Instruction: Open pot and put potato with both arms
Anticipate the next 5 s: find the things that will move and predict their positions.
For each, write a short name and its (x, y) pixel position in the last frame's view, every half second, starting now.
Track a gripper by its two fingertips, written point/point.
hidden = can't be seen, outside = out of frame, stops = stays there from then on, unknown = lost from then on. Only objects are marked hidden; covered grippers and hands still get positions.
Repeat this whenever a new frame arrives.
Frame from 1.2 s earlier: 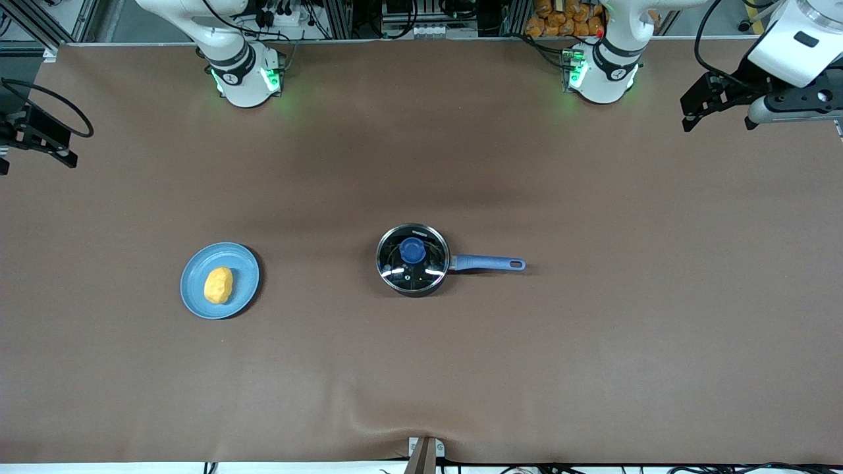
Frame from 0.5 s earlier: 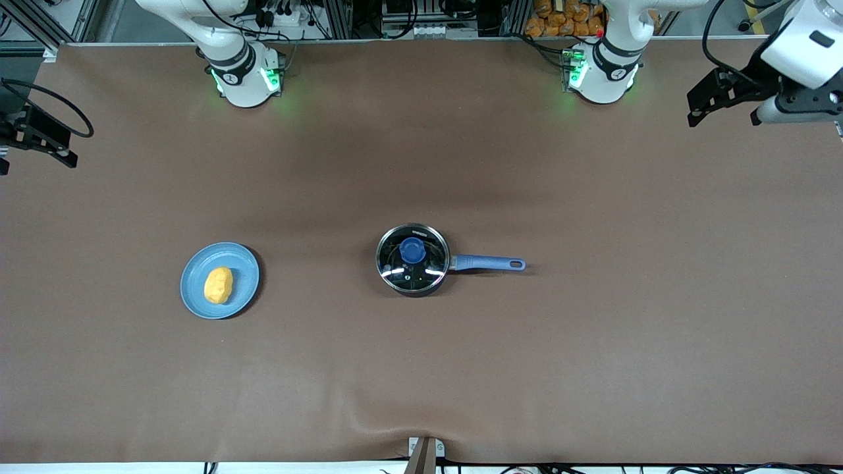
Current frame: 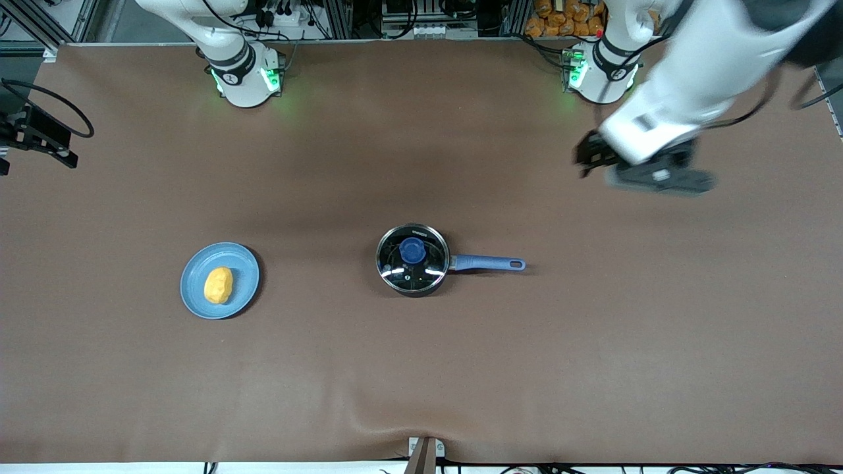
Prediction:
yellow potato: (219, 284) (219, 284) (219, 284) (219, 284) (219, 284) (219, 284) (223, 284) (233, 284) (263, 280) (329, 260) (397, 249)
glass lid with blue knob: (412, 257) (412, 257) (412, 257) (412, 257) (412, 257) (412, 257) (412, 257) (412, 258) (421, 266) (481, 280) (587, 300)
robot's left gripper: (587, 173)/(640, 179) (455, 212)/(501, 212) (409, 238)/(450, 235) (393, 245)/(432, 240) (391, 247)/(428, 241) (392, 251)/(429, 245) (393, 255)/(428, 247) (399, 256)/(422, 250) (400, 262)/(423, 255) (464, 274)/(490, 265) (595, 309)/(620, 302)
robot's right gripper: (11, 170)/(74, 163) (12, 170)/(75, 163) (59, 195)/(115, 186) (133, 253)/(178, 244) (178, 274)/(213, 270) (199, 287)/(230, 286) (215, 282)/(235, 282) (222, 283)/(241, 283) (250, 281)/(271, 281) (313, 260)/(334, 262) (395, 241)/(417, 243)

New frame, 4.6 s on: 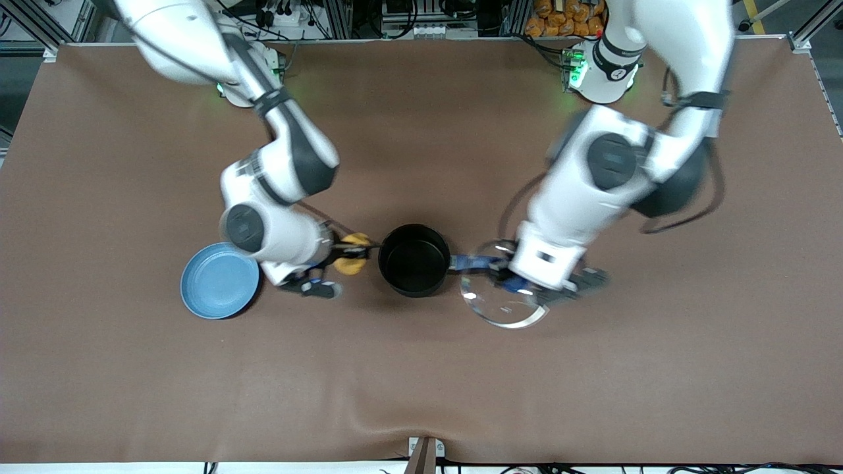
yellow potato: (352, 253) (411, 249) (415, 266) (419, 271) stops
glass lid with blue knob: (506, 284) (613, 304) (626, 304) stops
robot's left gripper: (496, 284)/(522, 276) (605, 305)/(629, 300) (620, 306)/(642, 302) (620, 302)/(642, 299) (643, 309)/(680, 303) (676, 273)/(722, 267) (707, 234)/(759, 226) (707, 214)/(760, 207) (698, 182)/(753, 177) (707, 162)/(764, 157) (716, 164)/(773, 159)
robot's right gripper: (342, 251)/(363, 254) (401, 244)/(423, 245) (402, 261)/(423, 262) (408, 266)/(428, 267) (402, 267)/(436, 268) (387, 256)/(424, 259) (272, 246)/(317, 254) (133, 243)/(184, 244) (58, 227)/(112, 223) (49, 209)/(103, 205) (46, 209)/(101, 206)

